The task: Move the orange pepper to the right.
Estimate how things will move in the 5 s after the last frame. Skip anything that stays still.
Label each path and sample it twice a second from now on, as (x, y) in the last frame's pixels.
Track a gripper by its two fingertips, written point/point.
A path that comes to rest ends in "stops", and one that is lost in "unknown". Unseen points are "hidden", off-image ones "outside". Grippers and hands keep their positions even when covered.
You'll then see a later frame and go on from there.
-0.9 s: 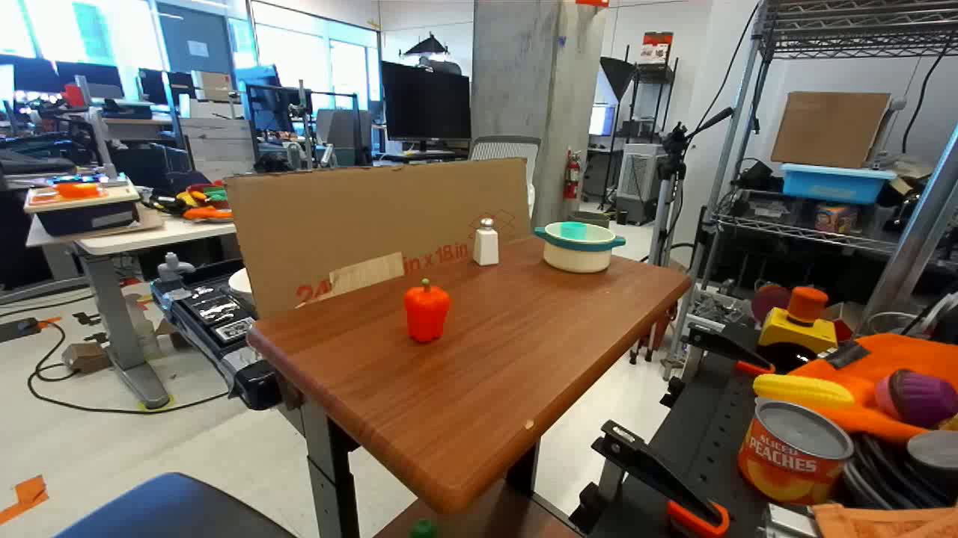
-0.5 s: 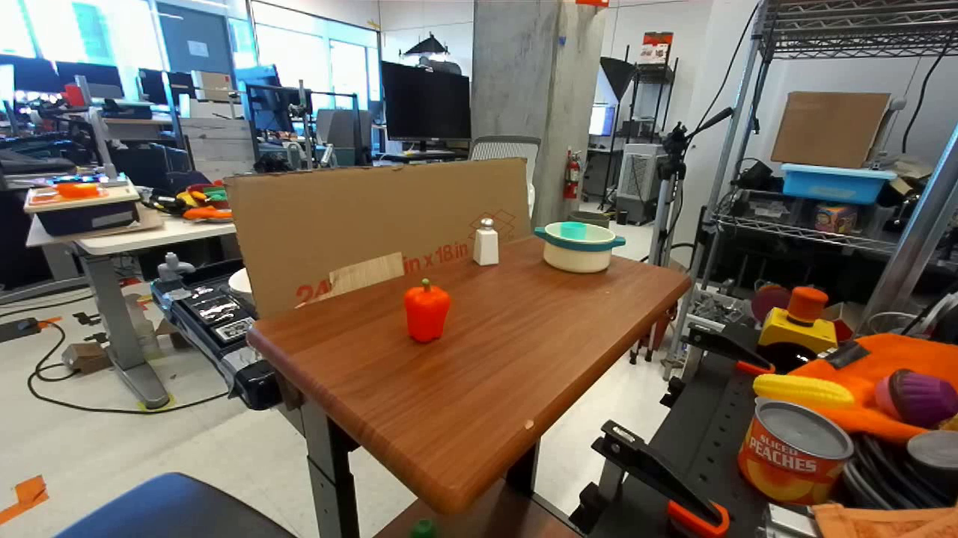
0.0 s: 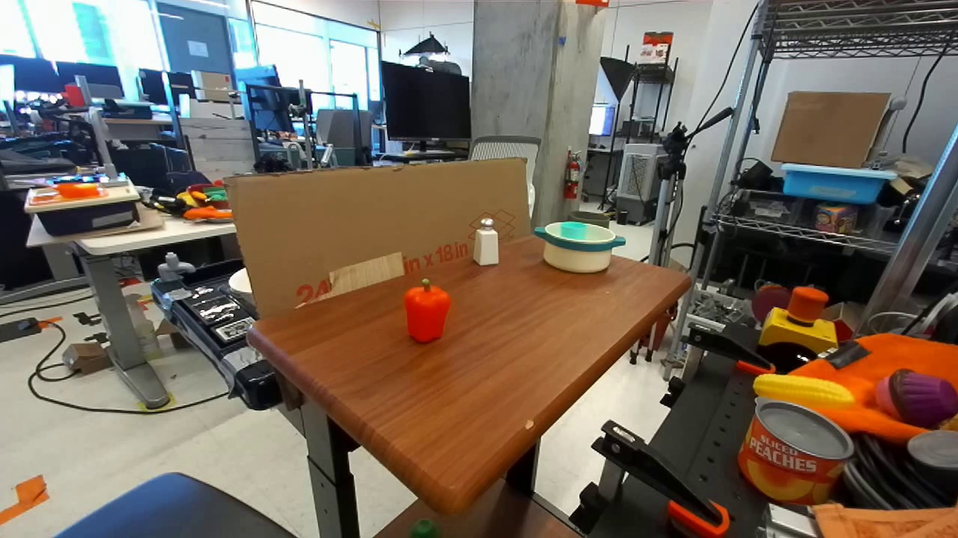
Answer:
orange bell pepper: (427, 312) (427, 312) (427, 312) (427, 312) (427, 312) (434, 306) (454, 288) (475, 270) (524, 270) (558, 287) (562, 288)
black robot gripper: outside (442, 99)/(509, 90) (388, 236)/(458, 209) (391, 266)/(460, 237) (394, 295)/(461, 264) (406, 310)/(468, 279) (434, 293)/(485, 268) (461, 277)/(501, 258) (514, 276)/(547, 260) (547, 293)/(580, 277) (527, 287)/(578, 262)

